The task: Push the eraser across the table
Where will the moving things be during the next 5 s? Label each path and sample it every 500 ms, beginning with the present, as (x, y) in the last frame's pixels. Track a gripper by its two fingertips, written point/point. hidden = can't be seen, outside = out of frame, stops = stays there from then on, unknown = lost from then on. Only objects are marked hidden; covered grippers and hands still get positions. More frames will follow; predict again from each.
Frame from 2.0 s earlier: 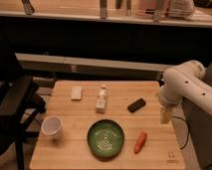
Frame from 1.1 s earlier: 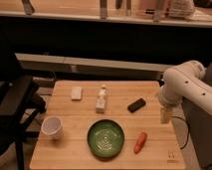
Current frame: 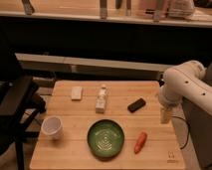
robot's right gripper: (164, 123)/(157, 99) (164, 119)/(157, 96) (162, 117)/(156, 94) (161, 116)/(155, 93) (160, 114)/(154, 92) (158, 113)/(151, 91) (155, 112)/(150, 92) (153, 110)/(149, 94) (150, 103)/(149, 99) (150, 103)/(149, 101) (149, 103)/(149, 102)

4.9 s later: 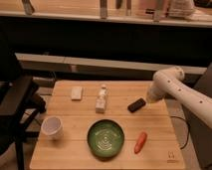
black rectangular eraser: (136, 105) (136, 105) (136, 105) (136, 105) (136, 106) (136, 108) (136, 109) (136, 109) (135, 109) stops
robot's right gripper: (149, 103)/(148, 101) (149, 104)/(148, 103) (148, 105)/(147, 103) (147, 105)/(146, 103) (145, 104)/(145, 102) (143, 104)/(142, 102) (142, 103)/(141, 101) (139, 102)/(138, 100) (136, 102)/(136, 101) (134, 103)/(133, 101) (132, 104)/(132, 102)

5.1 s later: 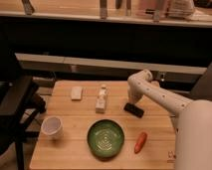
robot's right gripper: (132, 104)/(131, 102) (132, 104)/(131, 102) (130, 104)/(129, 103) (129, 105)/(128, 103) (129, 105)/(128, 103) (129, 105)/(128, 104) (129, 106)/(128, 104) (129, 107)/(128, 106) (129, 108)/(128, 107) stops

